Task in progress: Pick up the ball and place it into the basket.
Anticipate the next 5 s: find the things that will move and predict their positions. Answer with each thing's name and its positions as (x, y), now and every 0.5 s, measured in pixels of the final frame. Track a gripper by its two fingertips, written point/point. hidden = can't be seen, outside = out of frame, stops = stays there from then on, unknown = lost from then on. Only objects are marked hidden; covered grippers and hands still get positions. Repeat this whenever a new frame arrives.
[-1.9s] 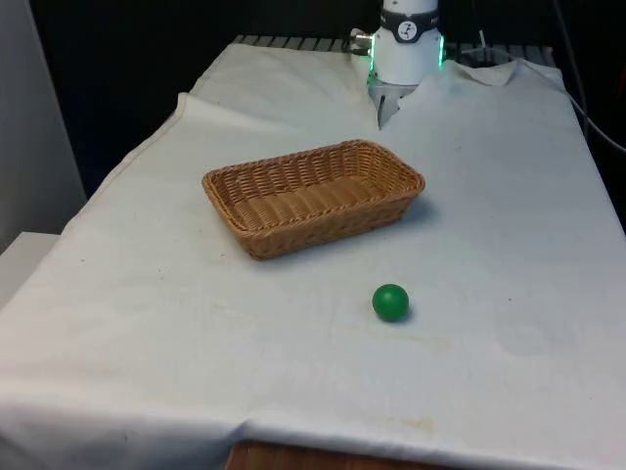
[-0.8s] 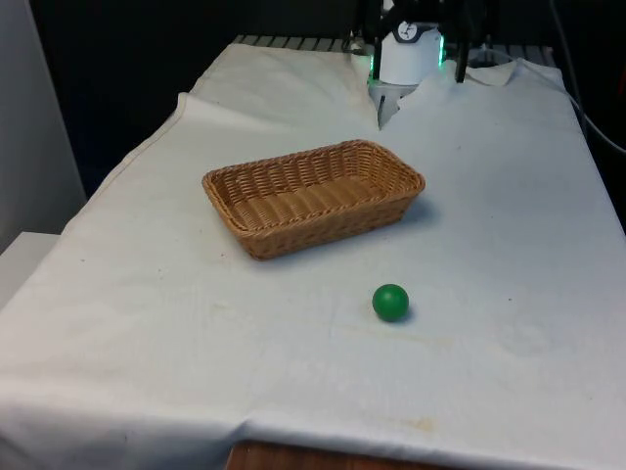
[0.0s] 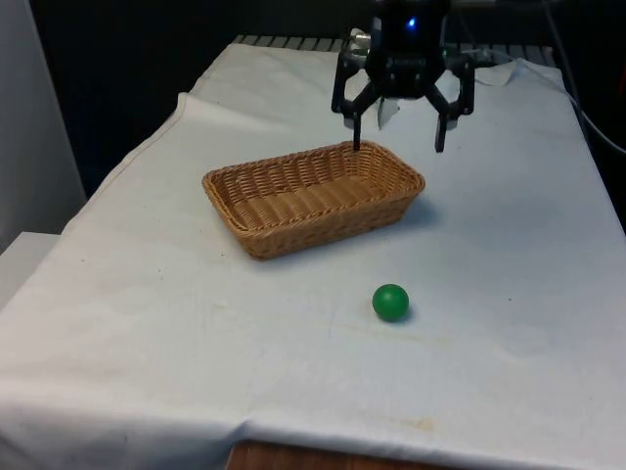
green ball: (390, 303) (390, 303) (390, 303) (390, 303) (390, 303) (390, 303) (397, 290) (416, 250) (430, 207) (427, 169) (412, 140)
black two-finger gripper: (356, 150)/(439, 152) (344, 202)/(426, 203) (343, 251)/(424, 253) (346, 286)/(421, 287) (355, 297)/(418, 298) (363, 308)/(415, 309) (375, 303)/(420, 303) (393, 266)/(439, 264) (407, 223)/(456, 220) (404, 186)/(453, 183) (388, 156)/(436, 153)

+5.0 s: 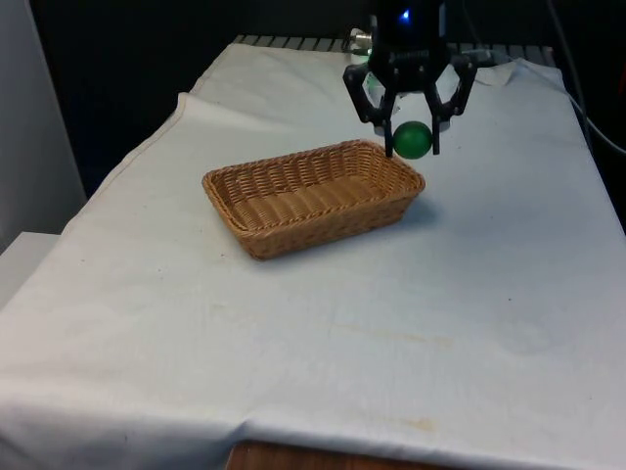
green ball: (412, 140) (390, 123) (370, 115) (355, 132) (346, 150) (347, 175) (345, 193) (336, 206) stops
black two-finger gripper: (388, 156)/(436, 153) (367, 138)/(413, 137) (349, 129)/(391, 129) (336, 144)/(374, 146) (328, 163)/(364, 163) (327, 183)/(364, 184) (319, 189)/(374, 192) (325, 175)/(385, 176) (349, 153)/(415, 152) (379, 145)/(449, 143) (408, 142)/(483, 139)

